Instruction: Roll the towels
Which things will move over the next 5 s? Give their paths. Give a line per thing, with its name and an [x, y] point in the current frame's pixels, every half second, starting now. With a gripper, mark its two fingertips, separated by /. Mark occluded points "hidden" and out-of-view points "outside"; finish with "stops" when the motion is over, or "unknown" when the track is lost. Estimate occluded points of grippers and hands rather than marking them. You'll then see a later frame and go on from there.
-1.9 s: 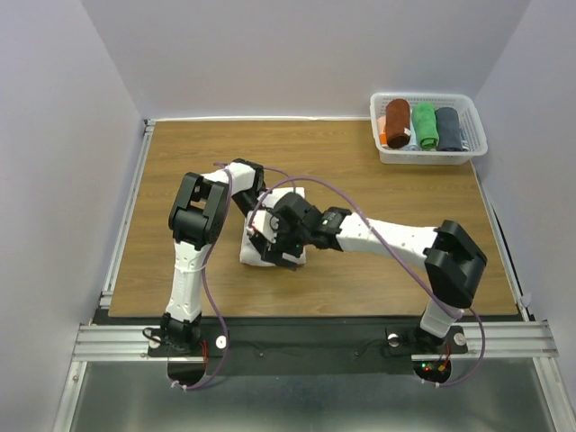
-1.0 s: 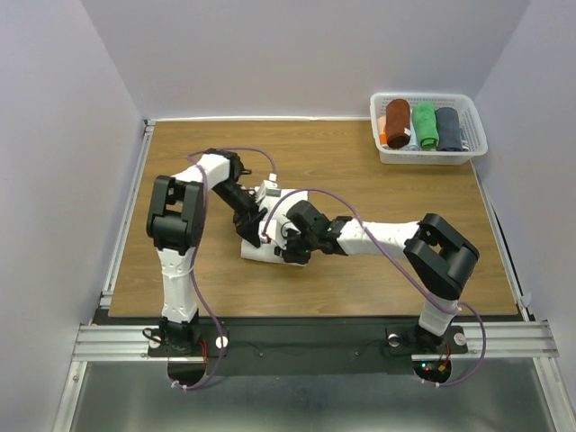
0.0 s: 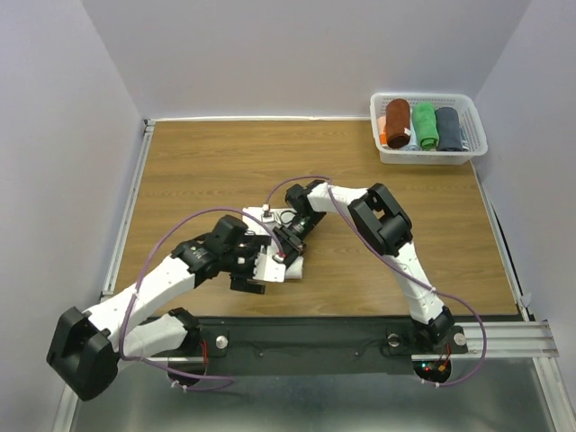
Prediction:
white towel: [272, 244] [274, 246] [272, 246] [270, 236] [270, 236] [270, 236] [272, 237] [275, 239] [278, 246] [280, 255] [283, 258]
robot's left gripper: [261, 249]/[257, 280] [270, 256]/[267, 273] [266, 261]/[264, 272] [267, 253]/[266, 260] [267, 254]/[266, 258] [267, 254]/[266, 258] [266, 253]/[266, 259] [250, 226]/[251, 239] [213, 201]/[220, 223] [262, 241]/[258, 271] [277, 254]/[273, 279]
robot's right gripper: [283, 273]/[284, 273] [288, 273]/[289, 274] [301, 233]/[306, 234] [325, 179]/[338, 165] [313, 197]/[330, 178] [285, 263]/[284, 233] [281, 253]/[281, 248] [285, 261]/[285, 254] [289, 266]/[289, 262] [294, 273]/[294, 272] [297, 274]/[297, 274]

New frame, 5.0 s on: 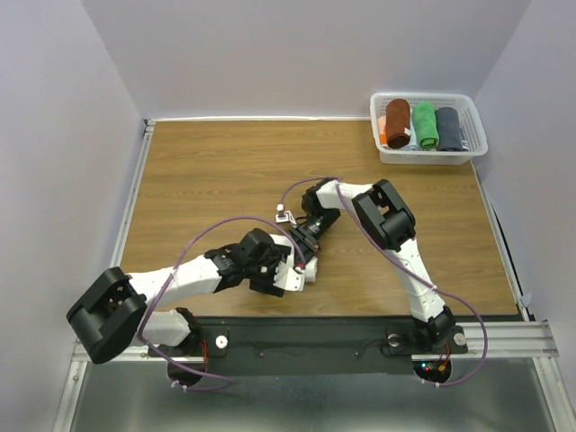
white towel: [283, 258] [285, 255] [286, 258] [286, 258] [284, 257] [282, 256] [284, 254] [286, 257] [289, 260] [293, 255] [294, 255]
robot's left gripper: [277, 254]/[273, 278] [281, 260]/[278, 271] [281, 265]/[278, 273] [281, 263]/[280, 268] [279, 262]/[278, 266] [273, 255]/[272, 263] [232, 193]/[237, 215] [262, 235]/[260, 265] [273, 248]/[270, 264] [276, 250]/[275, 260] [279, 251]/[277, 258]
robot's right gripper: [297, 274]/[297, 274] [298, 257]/[301, 255] [332, 193]/[340, 182] [312, 245]/[319, 222] [290, 276]/[289, 247] [288, 263]/[288, 257] [290, 262]/[291, 256] [293, 263]/[294, 259] [296, 266]/[297, 262] [313, 249]/[322, 232] [319, 240]/[327, 215]

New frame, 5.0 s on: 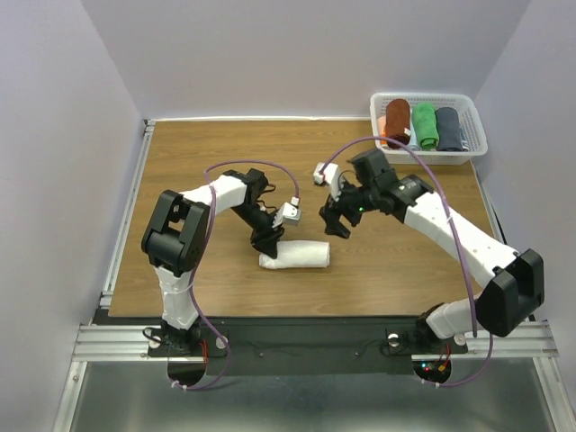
white towel: [294, 255] [294, 257] [294, 259] [298, 252] [313, 230] [399, 123] [436, 101] [431, 105] [420, 110] [414, 112] [413, 112]
robot's left gripper: [279, 251]/[277, 259] [280, 255]/[278, 260] [278, 257]/[277, 261] [276, 252]/[274, 262] [241, 190]/[245, 209] [246, 174]/[256, 194] [249, 186]/[259, 204] [250, 186]/[261, 203] [250, 190]/[261, 206] [249, 190]/[261, 206] [238, 179]/[256, 193]
robot's right gripper: [324, 232]/[333, 209] [306, 268]/[310, 237] [304, 273]/[305, 245] [304, 268]/[305, 257] [320, 255]/[325, 246] [401, 128]/[411, 125] [438, 115]/[448, 116] [413, 115]/[421, 116] [411, 123]/[420, 124] [406, 122]/[429, 123] [415, 97]/[443, 97]

